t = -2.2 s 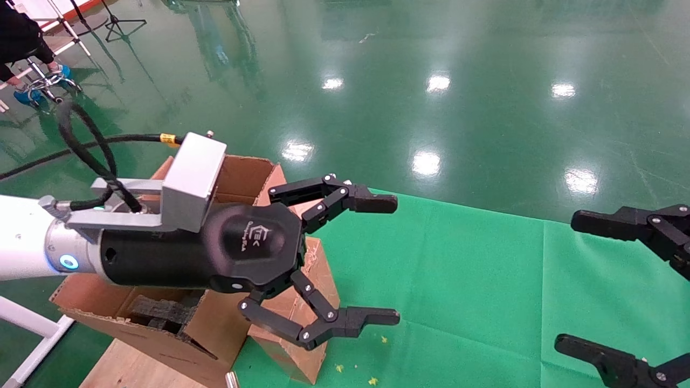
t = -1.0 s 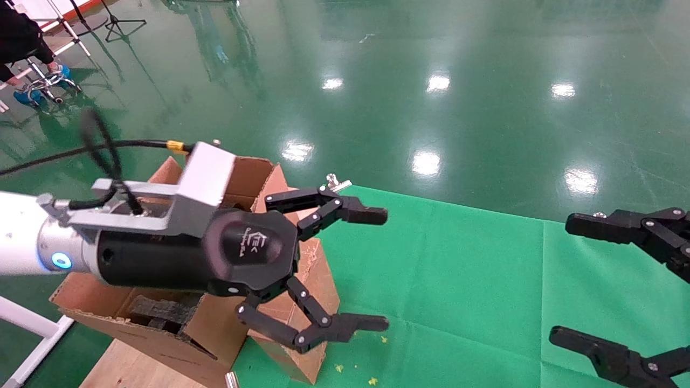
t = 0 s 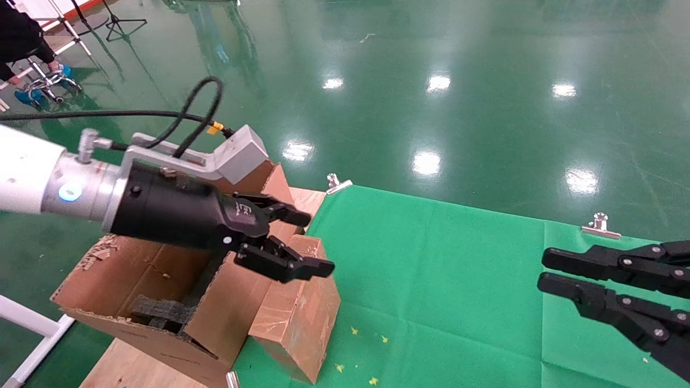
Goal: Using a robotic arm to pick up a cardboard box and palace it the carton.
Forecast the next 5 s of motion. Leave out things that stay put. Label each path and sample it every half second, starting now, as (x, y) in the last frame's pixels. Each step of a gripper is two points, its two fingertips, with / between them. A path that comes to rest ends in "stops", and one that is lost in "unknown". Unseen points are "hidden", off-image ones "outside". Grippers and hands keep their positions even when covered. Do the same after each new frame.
small brown cardboard box: (296, 309) (296, 309) (296, 309) (296, 309) (299, 311) (298, 266) (276, 177) (192, 185) (126, 197) (138, 224) (148, 246)
robot's left gripper: (322, 286)/(309, 242) (308, 289)/(283, 259) (304, 316)/(276, 286) (302, 322)/(275, 292) (301, 319)/(280, 297) (298, 293)/(289, 284) (258, 147)/(253, 145) (153, 136)/(148, 134) (122, 194)/(118, 193) (127, 222)/(122, 220) (141, 242)/(137, 241)
robot's right gripper: (661, 332)/(663, 302) (660, 320)/(661, 312) (660, 319)/(660, 313) (660, 325)/(662, 308) (667, 351)/(671, 289) (685, 382)/(689, 274) outside stops

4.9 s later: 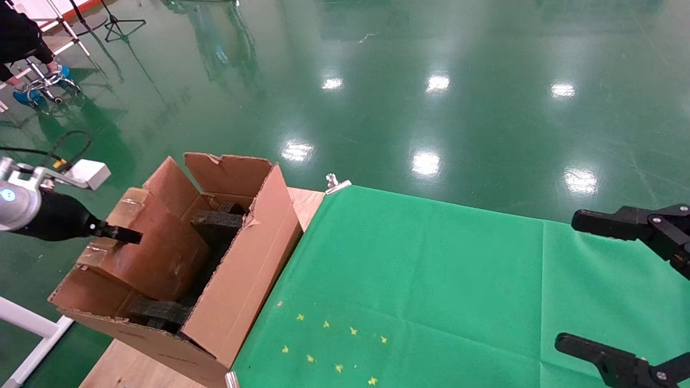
small brown cardboard box: (147, 246) (153, 249) (161, 254) (169, 261) (172, 265) (172, 266) (194, 280) stops
robot's left gripper: (138, 239)/(135, 238) (148, 246)/(145, 245) (156, 250)/(152, 248) (165, 261)/(162, 260) (169, 270)/(166, 269) (170, 269)/(163, 267) (175, 260)/(157, 255) (204, 191)/(176, 189) (241, 118)/(217, 130) (271, 120)/(250, 128) (317, 148)/(298, 137)

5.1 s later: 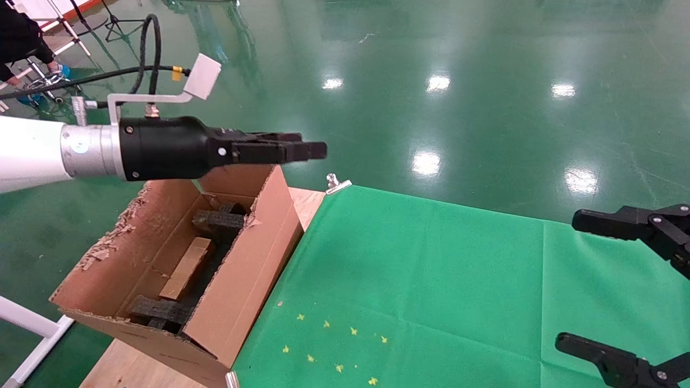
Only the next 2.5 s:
robot's left gripper: (326, 155)/(307, 140) (362, 207)/(350, 164) (389, 294)/(388, 211) (396, 352)/(403, 245) (395, 340)/(400, 238) (395, 336)/(399, 236)

